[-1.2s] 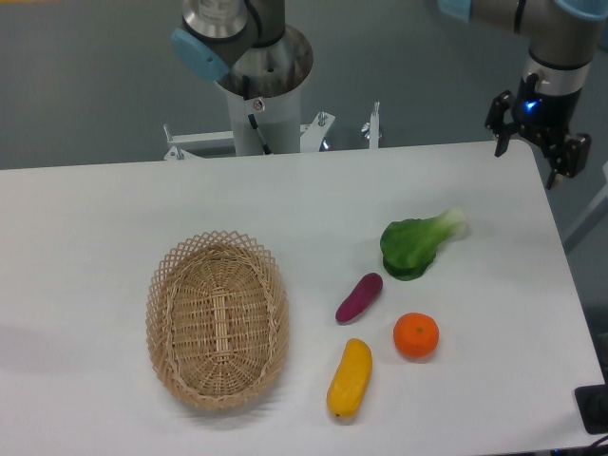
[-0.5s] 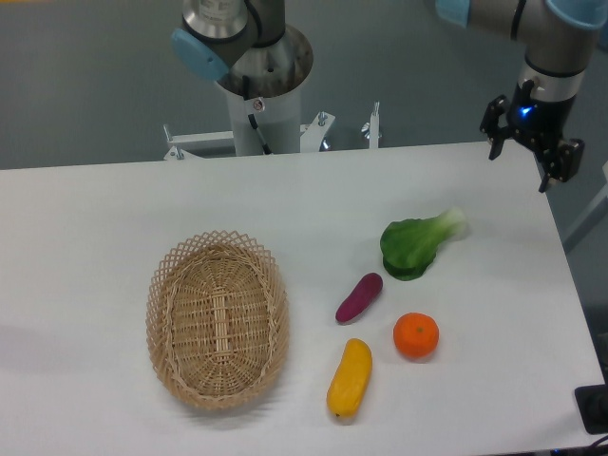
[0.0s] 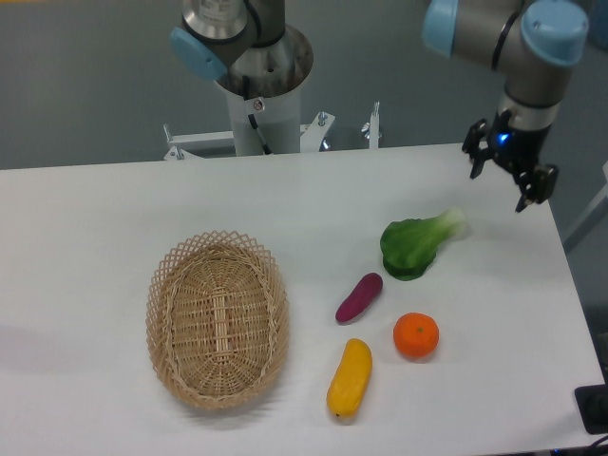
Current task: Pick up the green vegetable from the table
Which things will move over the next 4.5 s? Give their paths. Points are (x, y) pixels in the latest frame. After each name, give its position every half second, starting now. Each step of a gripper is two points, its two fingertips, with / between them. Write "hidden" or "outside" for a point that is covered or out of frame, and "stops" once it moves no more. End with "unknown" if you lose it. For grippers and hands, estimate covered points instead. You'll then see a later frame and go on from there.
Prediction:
green bok choy: (418, 243) (418, 243) (418, 243) (418, 243) (420, 244) (425, 245) (441, 243) (435, 253) (406, 276) (384, 294)
gripper: (517, 206)/(475, 176) (482, 228)/(449, 194) (469, 237)/(439, 203) (461, 236)/(431, 203) (456, 231)/(440, 214) (459, 228)/(448, 216) (483, 219)/(470, 207) (488, 227)/(471, 216) (437, 253)/(417, 244) (418, 266)/(397, 257)

